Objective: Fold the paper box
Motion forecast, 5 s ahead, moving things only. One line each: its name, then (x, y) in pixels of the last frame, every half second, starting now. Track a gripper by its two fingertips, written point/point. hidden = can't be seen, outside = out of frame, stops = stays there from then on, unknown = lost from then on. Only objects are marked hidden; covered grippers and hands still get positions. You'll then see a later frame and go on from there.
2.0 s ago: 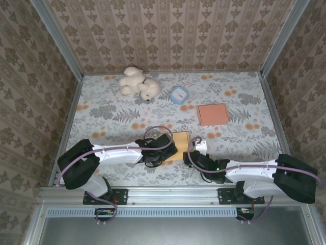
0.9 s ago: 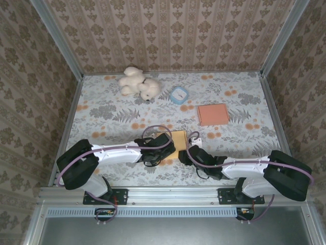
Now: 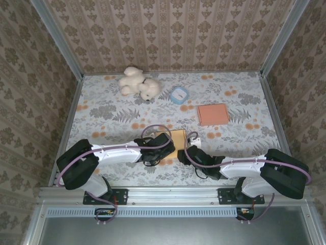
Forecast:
yellow paper box: (171, 145) (171, 145) (171, 145) (170, 145) (170, 144) (169, 143) (168, 140) (167, 138) (166, 135) (165, 132) (165, 131)
robot's left gripper: (157, 158)/(169, 149) (157, 158)/(169, 149) (157, 157)/(169, 149) (156, 157)/(169, 149) (154, 158)/(168, 150) (154, 158)/(168, 150) (152, 158)/(166, 150) (151, 153)/(165, 145) (151, 152)/(165, 144) (149, 142)/(164, 135) (144, 136)/(158, 129)
robot's right gripper: (180, 152)/(187, 151) (179, 152)/(188, 151) (180, 152)/(187, 151) (180, 152)/(187, 151) (178, 154)/(186, 152) (177, 153)/(185, 151) (177, 153)/(185, 150) (179, 141)/(189, 138) (176, 136)/(186, 134) (176, 134)/(185, 132) (175, 133)/(183, 131)

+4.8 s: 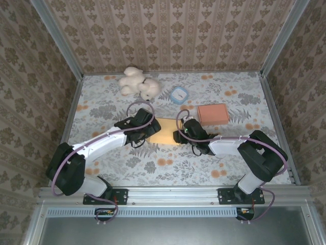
yellow paper box: (165, 131) (166, 130) (167, 129) (168, 128) (169, 127) (169, 126) (170, 126) (170, 126) (170, 126) (170, 126) (172, 124)
robot's left gripper: (141, 136)/(156, 127) (145, 138)/(158, 131) (148, 137)/(160, 130) (150, 137)/(162, 130) (151, 136)/(163, 129) (153, 135)/(164, 128) (153, 135)/(164, 128) (153, 135)/(164, 128) (153, 135)/(164, 128) (153, 135)/(164, 127) (155, 133)/(166, 125)
robot's right gripper: (176, 134)/(185, 132) (174, 132)/(183, 131) (175, 132)/(183, 131) (175, 131)/(183, 130) (175, 131)/(184, 129) (178, 136)/(186, 135) (176, 139)/(184, 138) (175, 139)/(182, 139) (173, 141)/(179, 140) (175, 140)/(181, 139) (178, 137)/(184, 135)

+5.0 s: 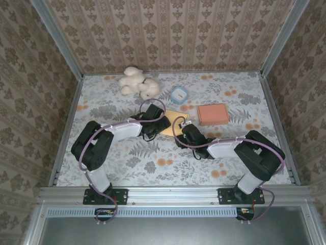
robot's left gripper: (155, 133)/(166, 125) (153, 132)/(166, 126) (146, 131)/(161, 126) (146, 130)/(160, 126) (149, 132)/(161, 128) (151, 133)/(162, 127) (154, 133)/(162, 127) stops
robot's right gripper: (178, 137)/(184, 135) (178, 136)/(187, 133) (179, 128)/(190, 126) (176, 126)/(186, 125) (176, 127)/(186, 126) (176, 127)/(185, 126) (176, 126)/(185, 126) (177, 127)/(186, 126) (177, 131)/(185, 130) stops

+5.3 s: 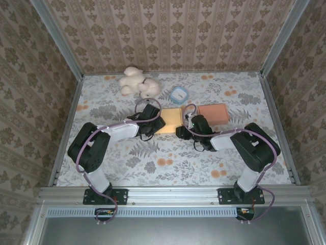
yellow paper box: (168, 121) (168, 120) (167, 118) (166, 116) (165, 116) (164, 115) (162, 117) (160, 119) (159, 120) (162, 124) (162, 125)
robot's left gripper: (153, 130)/(161, 124) (154, 129)/(162, 123) (155, 128)/(163, 122) (154, 129)/(163, 123) (149, 124)/(159, 118) (144, 105)/(152, 101) (151, 100)/(159, 98) (159, 106)/(165, 103) (166, 99)/(172, 96) (174, 105)/(180, 102) (161, 92)/(169, 90)
robot's right gripper: (176, 130)/(182, 130) (177, 128)/(183, 127) (175, 125)/(183, 123) (173, 124)/(181, 122) (173, 123)/(182, 121) (176, 125)/(182, 124) (175, 121)/(178, 122) (171, 120)/(173, 121) (164, 126)/(166, 126) (170, 129)/(174, 130) (183, 125)/(190, 126)

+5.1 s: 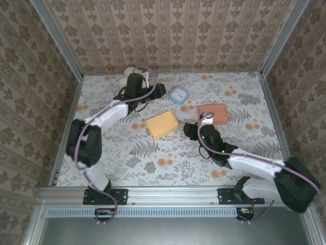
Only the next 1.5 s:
robot's left gripper: (156, 92)/(164, 89) (100, 118)/(115, 113) (92, 126)/(107, 122) (97, 118)/(114, 117)
robot's right gripper: (187, 123)/(196, 123) (234, 114)/(254, 121) (234, 120)/(252, 126) (222, 118)/(240, 120)

